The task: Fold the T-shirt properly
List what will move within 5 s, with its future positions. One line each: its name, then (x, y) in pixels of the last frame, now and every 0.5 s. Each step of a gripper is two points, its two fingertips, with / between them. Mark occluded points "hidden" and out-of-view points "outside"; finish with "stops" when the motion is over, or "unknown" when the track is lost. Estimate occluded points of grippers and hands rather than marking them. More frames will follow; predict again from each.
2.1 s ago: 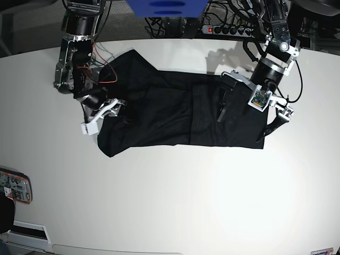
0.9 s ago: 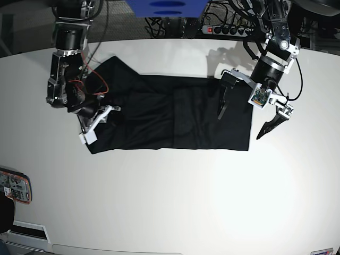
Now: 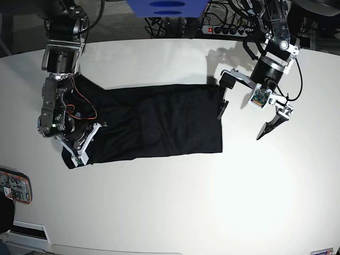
black T-shirt: (139, 122) (117, 127) (118, 129) (120, 132) (138, 140) (151, 137) (159, 133) (165, 131) (172, 128) (177, 124) (178, 123)
robot's right gripper: (91, 127)/(90, 127) (69, 137)/(68, 138) (78, 142)/(76, 143) (84, 149)/(83, 151) (118, 164)/(116, 166) (135, 159)/(134, 161) (155, 142)/(154, 144) (163, 128)/(162, 129) (178, 118)/(167, 132) (198, 114)/(185, 132) (205, 97)/(190, 117)

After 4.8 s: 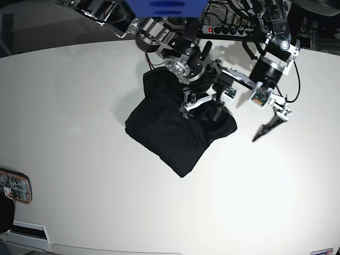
robot's left gripper: (258, 140)/(221, 121) (255, 140)/(217, 121) (250, 141)/(211, 122) (253, 144)/(214, 128) (246, 127)/(212, 108) (245, 134)/(209, 114) (245, 133)/(210, 112) (245, 133)/(209, 112) (245, 133)/(209, 112) (247, 134)/(211, 113) outside/(299, 128)
robot's right gripper: (209, 100)/(194, 120) (210, 100)/(193, 121) (210, 122)/(193, 144) (205, 131)/(194, 156) (164, 173)/(140, 185) (154, 197)/(128, 207) (146, 195)/(120, 204) (128, 183)/(104, 193) (129, 151)/(108, 163) (145, 151)/(124, 164) (157, 151)/(136, 165)

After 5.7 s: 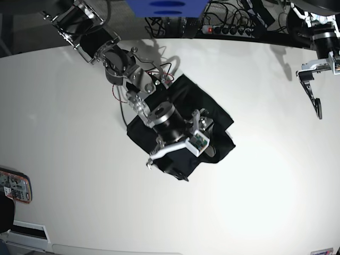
robot's left gripper: outside/(327, 116) outside/(321, 115) outside/(319, 116) outside/(318, 115) outside/(318, 114) outside/(318, 114) outside/(314, 113) stops
robot's right gripper: (194, 158)/(171, 177) (178, 135)/(159, 152) (169, 106)/(150, 125) (171, 105)/(152, 124) (186, 101)/(166, 119) (180, 95)/(162, 112) (184, 96)/(165, 113) (180, 99)/(170, 108) (175, 103)/(175, 104) (178, 111)/(178, 112) (158, 95)/(157, 96)

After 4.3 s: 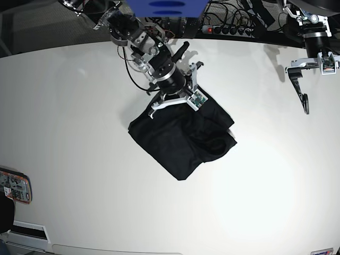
robot's left gripper: outside/(313, 112) outside/(313, 112) outside/(308, 114) outside/(306, 114) (328, 115)/(289, 115) (315, 118)/(276, 116) (317, 112)/(282, 105) (300, 111)/(266, 103) (280, 113)/(280, 113) (204, 97)/(203, 96) (201, 86)/(200, 85)
robot's right gripper: (181, 113)/(180, 114) (178, 111)/(177, 112) (156, 96)/(155, 97) (173, 79)/(162, 93) (171, 113)/(154, 126) (164, 158)/(152, 165) (158, 161)/(158, 162) (159, 161)/(159, 161) (159, 160)/(158, 160) (180, 174)/(180, 174) (190, 173)/(190, 173)

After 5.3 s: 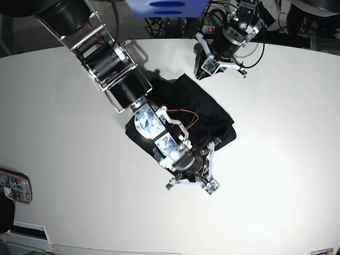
black T-shirt: (180, 124) (180, 124) (179, 124) (177, 124) (173, 123) (170, 121) (170, 118) (170, 118) (170, 118) (169, 117) (171, 108)
robot's left gripper: (201, 86)/(201, 86) (204, 94)/(203, 94) (213, 103)/(213, 102) (225, 122)/(224, 122) (222, 143)/(221, 143) (217, 159)/(217, 159) (246, 134)/(245, 134) (204, 108)/(203, 108) (214, 118)/(214, 117) (215, 136)/(215, 136) (213, 152)/(213, 152)
robot's right gripper: (194, 170)/(194, 170) (184, 166)/(184, 166) (169, 170)/(169, 170) (159, 157)/(159, 157) (143, 147)/(143, 147) (144, 129)/(143, 129) (129, 134)/(129, 134) (125, 166)/(125, 166) (129, 154)/(129, 154) (138, 136)/(138, 136) (134, 104)/(134, 104)

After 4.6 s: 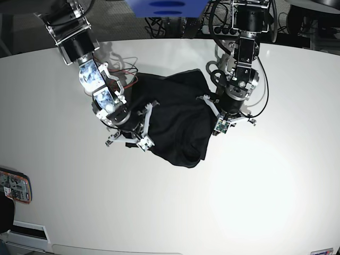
black T-shirt: (168, 116) (171, 107) (174, 99) (174, 99) (174, 101) (172, 108) (170, 115) (169, 119) stops
robot's left gripper: (215, 138)/(214, 138) (213, 153)/(213, 153) (232, 170)/(231, 169) (202, 107)/(201, 106) (199, 106)/(199, 106) (197, 126)/(197, 126) (194, 140)/(194, 139) (189, 148)/(188, 148) (197, 146)/(196, 146) (202, 108)/(201, 108) (193, 103)/(193, 103)
robot's right gripper: (137, 134)/(137, 134) (137, 100)/(137, 100) (135, 97)/(135, 97) (128, 130)/(128, 130) (130, 129)/(130, 129) (135, 106)/(135, 106) (143, 76)/(143, 76) (154, 65)/(154, 65) (133, 98)/(133, 98) (130, 152)/(130, 152) (144, 154)/(144, 155)

